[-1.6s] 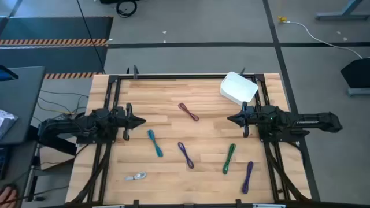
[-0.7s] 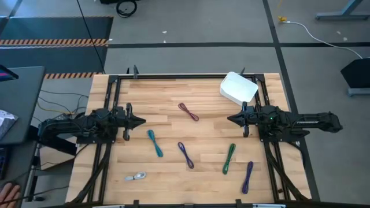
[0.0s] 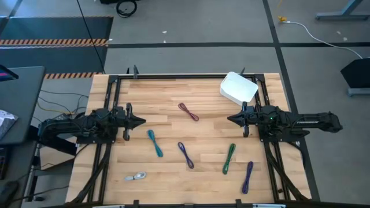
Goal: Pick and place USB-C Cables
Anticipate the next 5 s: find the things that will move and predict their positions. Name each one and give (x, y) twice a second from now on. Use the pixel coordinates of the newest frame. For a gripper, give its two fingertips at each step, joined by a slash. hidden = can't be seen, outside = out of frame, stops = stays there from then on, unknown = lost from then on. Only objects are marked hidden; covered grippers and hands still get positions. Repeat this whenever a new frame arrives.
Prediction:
robot's right gripper: (227, 118)/(227, 118) (227, 118)/(227, 118) (227, 118)/(227, 118) (227, 118)/(227, 118) (227, 118)/(227, 118) (229, 113)/(229, 112) (237, 103)/(237, 103) (215, 115)/(215, 109) (195, 111)/(197, 105) (195, 120)/(197, 114) (195, 117)/(198, 112)

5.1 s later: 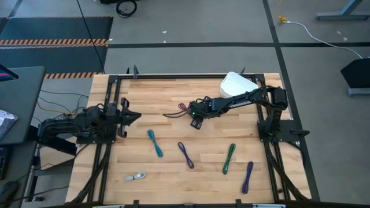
maroon coiled cable: (188, 112) (188, 112) (188, 112) (188, 112) (188, 112) (189, 112) (199, 104) (214, 90) hidden hidden hidden
robot's right gripper: (195, 115)/(198, 111) (193, 118)/(197, 112) (192, 117)/(198, 109) (189, 118)/(194, 111) (190, 121)/(194, 115) (192, 118)/(194, 116) (200, 110)/(200, 109) (233, 94)/(233, 93) (242, 95)/(243, 94) (242, 93)/(242, 92) (244, 94)/(245, 92)

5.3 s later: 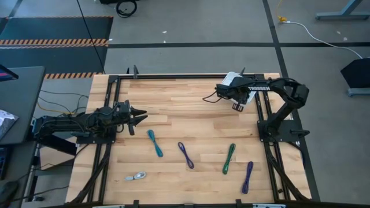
green coiled cable: (229, 159) (229, 159) (229, 159) (229, 159) (229, 159) (228, 160) (230, 156) (227, 121) (231, 101) (234, 92) (237, 91)
robot's left gripper: (147, 112)/(148, 116) (147, 112)/(148, 116) (145, 108)/(146, 113) (140, 103)/(141, 109) (138, 101)/(139, 107) (138, 102)/(140, 107) (141, 104)/(142, 109) (144, 108)/(145, 112) (147, 115)/(147, 119) (147, 120)/(147, 124) (147, 124)/(146, 128)
robot's right gripper: (246, 97)/(247, 93) (236, 101)/(241, 95) (230, 131)/(237, 128) (226, 152)/(234, 151) (225, 161)/(233, 159) (227, 160)/(230, 159) (230, 154)/(230, 154) (227, 120)/(227, 120) (230, 98)/(230, 98) (236, 88)/(236, 88) (236, 87)/(236, 87)

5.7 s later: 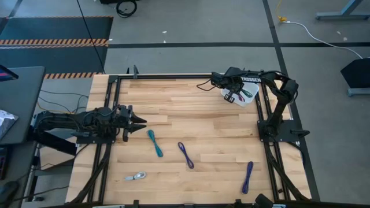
robot's left gripper: (147, 122)/(146, 126) (147, 122)/(146, 126) (147, 121)/(147, 125) (147, 118)/(146, 123) (146, 111)/(146, 116) (144, 109)/(144, 114) (140, 108)/(139, 113) (139, 112)/(138, 117) (140, 117)/(139, 123) (142, 121)/(140, 126) (142, 121)/(141, 126)
robot's right gripper: (239, 89)/(240, 88) (237, 90)/(239, 87) (233, 94)/(236, 89) (204, 123)/(207, 118) (196, 147)/(198, 143) (206, 165)/(209, 162) (230, 181)/(235, 180) (245, 182)/(252, 180) (247, 174)/(254, 172) (247, 174)/(253, 173) (248, 173)/(250, 173)

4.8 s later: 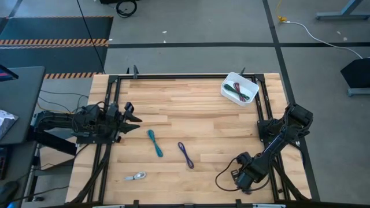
purple coiled cable: (247, 178) (250, 174) (237, 165) (226, 149) (228, 120) (234, 99) (237, 92) (239, 89) (238, 91) (236, 93) (235, 93)
robot's left gripper: (142, 121)/(140, 126) (144, 122)/(143, 126) (144, 123)/(142, 127) (145, 125)/(143, 129) (145, 126)/(143, 129) (146, 119)/(145, 124) (145, 110)/(145, 116) (143, 108)/(143, 114) (143, 108)/(143, 114) (143, 109)/(143, 114) (151, 111)/(151, 116)
robot's right gripper: (248, 174)/(252, 173) (246, 170)/(247, 169) (232, 161)/(233, 160) (222, 149)/(222, 148) (223, 116)/(224, 116) (229, 98)/(230, 97) (235, 89)/(235, 89) (236, 86)/(236, 85) (236, 86)/(237, 85) (234, 89)/(236, 86) (217, 94)/(219, 91)

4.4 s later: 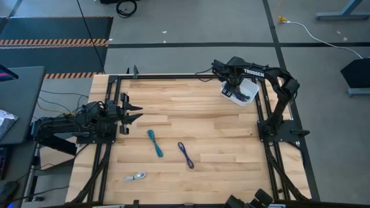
teal coiled cable: (155, 143) (155, 143) (155, 143) (155, 143) (155, 143) (155, 143) (154, 144) (154, 143) (155, 143) (156, 142) (162, 137)
robot's left gripper: (143, 108)/(143, 114) (148, 110)/(148, 116) (159, 117)/(159, 122) (152, 125)/(150, 130) (153, 132)/(150, 137) (154, 135)/(150, 141) (155, 134)/(151, 140) (154, 132)/(151, 139) (157, 135)/(153, 141) (156, 135)/(153, 140) (159, 136)/(159, 137)
robot's right gripper: (235, 88)/(237, 85) (222, 92)/(225, 89) (197, 98)/(199, 95) (190, 92)/(192, 89) (190, 105)/(192, 101) (194, 116)/(195, 112) (194, 116)/(195, 111) (194, 116)/(195, 111) (194, 116)/(195, 112) (194, 116)/(195, 112) (198, 116)/(199, 112)

